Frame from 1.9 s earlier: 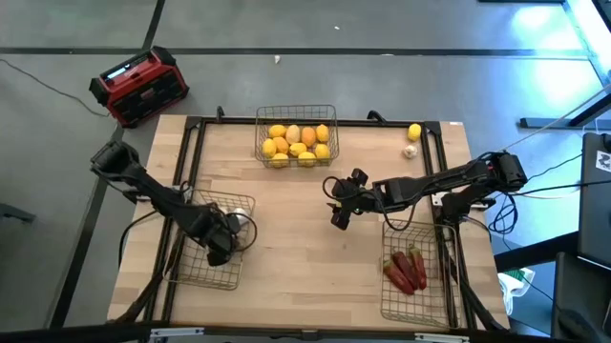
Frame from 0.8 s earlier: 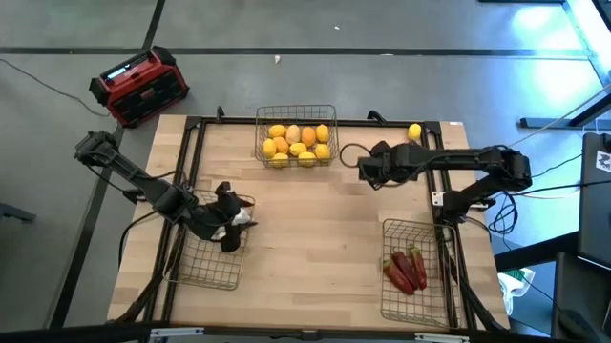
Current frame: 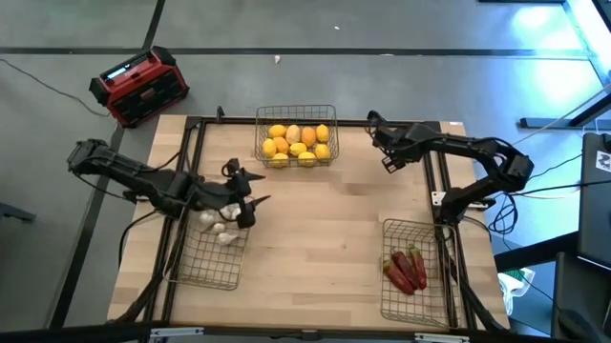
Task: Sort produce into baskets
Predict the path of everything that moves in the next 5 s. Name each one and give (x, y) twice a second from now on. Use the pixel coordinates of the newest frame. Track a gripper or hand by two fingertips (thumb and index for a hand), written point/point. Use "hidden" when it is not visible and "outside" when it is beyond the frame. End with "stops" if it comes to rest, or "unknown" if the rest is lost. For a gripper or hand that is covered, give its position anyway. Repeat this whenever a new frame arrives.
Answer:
white garlic bulb: hidden hidden hidden hidden hidden hidden hidden hidden hidden (305, 225) (298, 238)
robot's left gripper: (266, 179)/(270, 196) (271, 165)/(277, 181) (271, 157)/(277, 173) (271, 158)/(278, 174) (271, 158)/(278, 174) (271, 158)/(277, 174) (272, 159)/(278, 175) (273, 170)/(278, 185) (276, 185)/(278, 201) (277, 206)/(277, 222) (285, 226)/(283, 242)
robot's right gripper: (404, 159)/(417, 151) (405, 156)/(418, 150) (404, 151)/(417, 146) (403, 153)/(416, 148) (400, 148)/(413, 144) (402, 148)/(410, 145) (396, 148)/(402, 146) (365, 172)/(370, 168) (339, 196)/(342, 191) (317, 219)/(318, 212) (301, 241)/(300, 232)

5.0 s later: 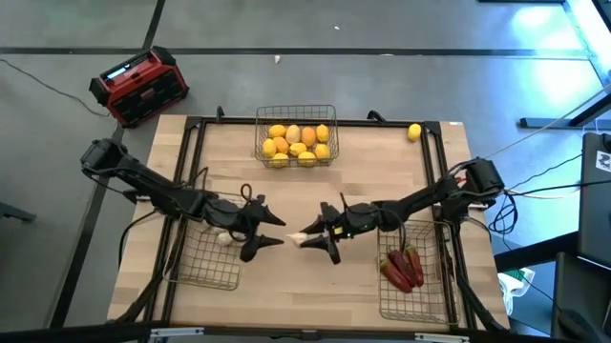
white garlic bulb: (298, 238) (289, 241) (290, 242) (290, 241) (268, 239) (230, 225) (228, 230) (228, 229) (228, 228) (227, 228) hidden
robot's left gripper: (285, 226)/(283, 242) (286, 233)/(283, 250) (286, 238)/(284, 247) (285, 240)/(284, 244) (263, 236)/(263, 239) (225, 223)/(225, 226) (221, 221)/(222, 224) (226, 226)/(227, 229) (224, 225)/(225, 228) (221, 223)/(223, 235) (246, 215)/(244, 230)
robot's right gripper: (301, 241)/(300, 232) (291, 247)/(291, 238) (292, 247)/(291, 238) (292, 247)/(291, 238) (291, 250)/(290, 232) (291, 248)/(291, 229) (291, 246)/(291, 228) (291, 245)/(291, 227) (291, 245)/(291, 227) (291, 246)/(292, 228) (300, 224)/(304, 206)

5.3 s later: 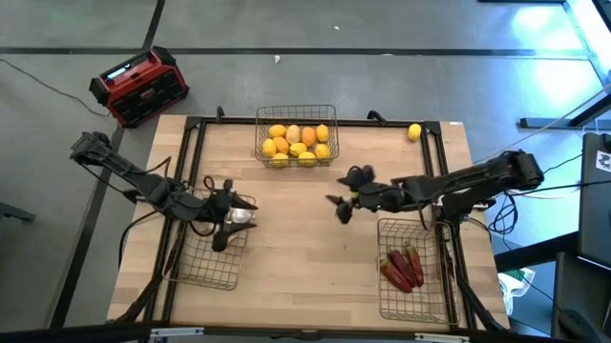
robot's left gripper: (257, 210)/(256, 225) (266, 211)/(266, 226) (267, 210)/(267, 225) (269, 201)/(270, 215) (271, 185)/(274, 200) (271, 175)/(274, 189) (271, 172)/(275, 186) stops
robot's right gripper: (323, 198)/(333, 183) (375, 171)/(391, 163) (392, 161)/(410, 158) (399, 151)/(417, 150) (404, 142)/(421, 142) (400, 137)/(417, 140) (405, 132)/(422, 135) (407, 132)/(423, 133) (405, 136)/(418, 135) (402, 141)/(416, 137) (406, 128)/(421, 126)

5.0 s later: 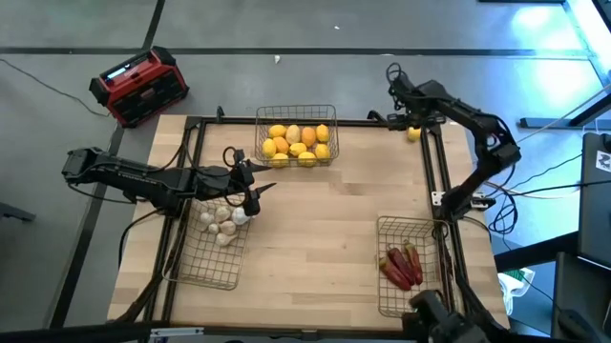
yellow lemon: (414, 131) (414, 131) (414, 131) (415, 132) (415, 132) (415, 132) (413, 132) (408, 132) (404, 132) (400, 132) (399, 131)
gold wire basket: (414, 268) (414, 267) (414, 266) (415, 268) (416, 272) (418, 277) (418, 278) stops
human hand: outside (416, 325)/(441, 319) (420, 316)/(443, 311) (420, 310)/(442, 304) (416, 310)/(437, 301) (412, 310)/(432, 299) (409, 311)/(429, 298) (406, 312)/(427, 298) stops
robot's right gripper: (406, 128)/(421, 126) (406, 128)/(420, 127) (406, 127)/(420, 125) (402, 102)/(416, 101) (409, 123)/(423, 119) (409, 125)/(422, 121) (410, 133)/(423, 128) (407, 136)/(420, 131) (399, 134)/(408, 131) (394, 133)/(408, 130) (393, 137)/(404, 134)

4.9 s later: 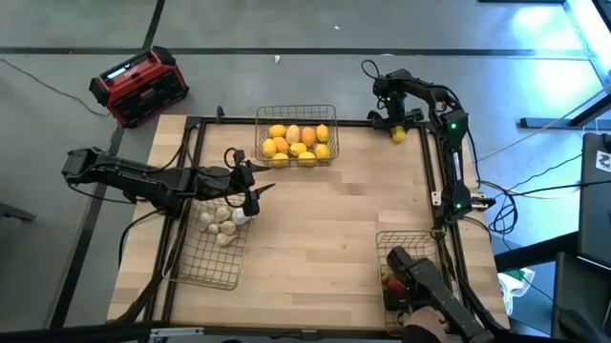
yellow lemon: (398, 133) (401, 119) (390, 90) hidden hidden hidden hidden hidden (301, 125) stops
human hand: (402, 315)/(423, 301) (405, 310)/(424, 296) (400, 313)/(420, 307) (373, 318)/(389, 315) (347, 323)/(358, 323) (335, 324)/(344, 323) (331, 321)/(342, 319) (325, 318)/(338, 313) outside outside outside
robot's left gripper: (271, 170)/(275, 184) (271, 170)/(275, 184) (271, 170)/(274, 184) (271, 171)/(275, 186) (266, 168)/(269, 183) (266, 168)/(269, 183) (266, 168)/(269, 183) (266, 168)/(269, 183) (266, 170)/(269, 185) (266, 184)/(268, 199) (266, 190)/(267, 206)
robot's right gripper: (393, 138)/(406, 136) (397, 125)/(407, 122) (385, 92)/(395, 88) (332, 90)/(342, 84) (300, 114)/(307, 108) (304, 123)/(311, 117) (303, 123)/(310, 116) (298, 125)/(309, 114) (298, 125)/(310, 110) (297, 194)/(302, 173) (317, 242)/(318, 220)

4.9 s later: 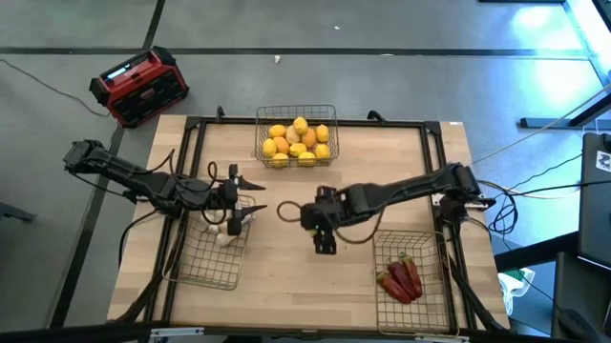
robot's left gripper: (266, 190)/(267, 206) (266, 182)/(268, 198) (269, 175)/(269, 179) (255, 166)/(255, 166) (245, 170)/(245, 171) (242, 169)/(242, 169) (235, 175)/(235, 175) (241, 179)/(241, 180) stops
robot's right gripper: (311, 235)/(312, 214) (319, 239)/(318, 219) (321, 204)/(321, 203) (332, 179)/(332, 178) (364, 172)/(364, 172) (378, 172)/(378, 171) (386, 174)/(386, 173) (385, 174)/(385, 173) (384, 177)/(384, 176) (382, 184)/(382, 183) (382, 184)/(382, 183)

